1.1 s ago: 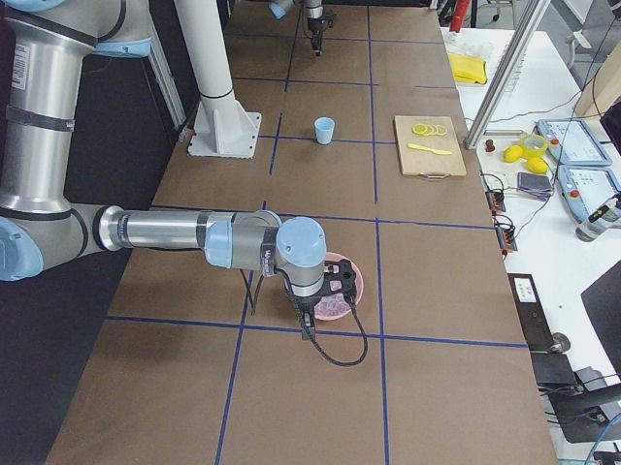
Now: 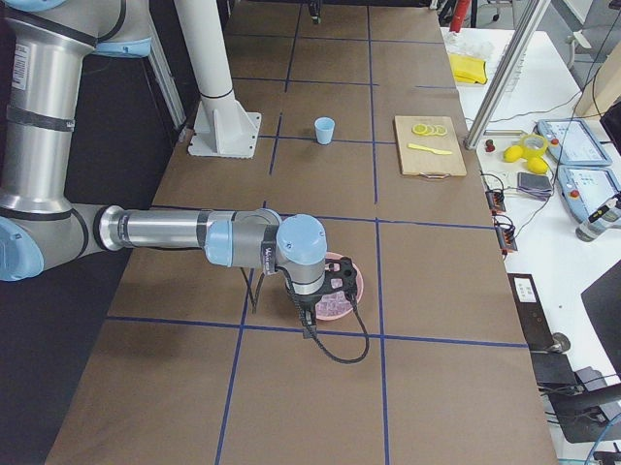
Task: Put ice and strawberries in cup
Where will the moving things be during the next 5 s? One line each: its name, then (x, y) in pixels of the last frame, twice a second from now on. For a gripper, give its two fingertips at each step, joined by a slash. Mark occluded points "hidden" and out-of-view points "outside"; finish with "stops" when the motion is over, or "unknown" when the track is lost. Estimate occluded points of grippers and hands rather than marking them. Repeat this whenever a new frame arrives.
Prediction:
small red strawberry: (315, 22) (321, 29) (324, 65) (325, 87) (327, 104) (329, 121) (326, 128) stops
robot's left gripper: (319, 22)/(317, 25) (325, 27)/(323, 31) (325, 62)/(325, 66) (332, 96)/(333, 101) (332, 116)/(333, 121) (331, 117)/(332, 122) (330, 111)/(332, 124) (330, 96)/(329, 110) (339, 58)/(334, 70) (351, 20)/(343, 30) outside/(344, 8)

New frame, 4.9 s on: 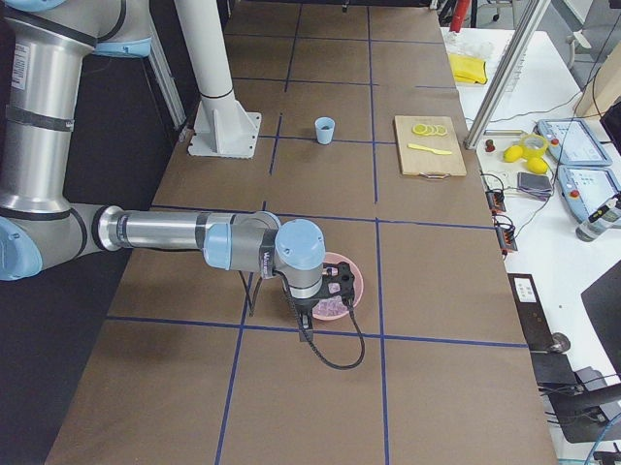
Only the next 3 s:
robot's left gripper: (352, 4)/(344, 12) outside outside stops

